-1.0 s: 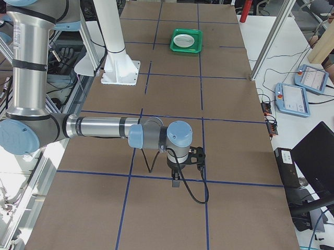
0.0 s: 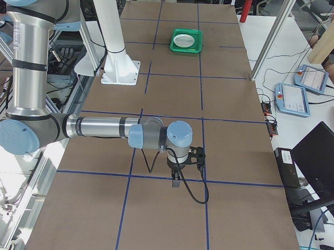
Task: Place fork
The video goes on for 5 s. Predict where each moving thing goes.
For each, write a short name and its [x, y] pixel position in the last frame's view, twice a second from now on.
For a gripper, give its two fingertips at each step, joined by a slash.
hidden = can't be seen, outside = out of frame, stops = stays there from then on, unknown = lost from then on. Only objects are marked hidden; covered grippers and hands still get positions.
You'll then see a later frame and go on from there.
pale green fork: [184, 41] [184, 41] [184, 41] [184, 41] [184, 41] [184, 41] [184, 40] [184, 39] [184, 38] [184, 35] [185, 34]
robot's left gripper: outside/[191, 2] [190, 14]/[188, 19] [186, 28]/[186, 33] [185, 36]/[184, 41] [185, 39]/[185, 43] [185, 39]/[184, 43] [185, 40]/[184, 43] [185, 41]/[185, 42] [185, 38]/[185, 39] [185, 35]/[185, 36] [186, 32]/[186, 33]

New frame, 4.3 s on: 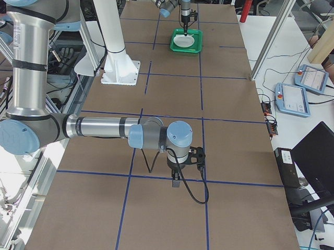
robot's left gripper: [185, 37]/[185, 37] [186, 33]/[186, 34] [186, 32]/[186, 33] [188, 28]/[187, 33] [195, 14]/[193, 19] outside outside outside stops

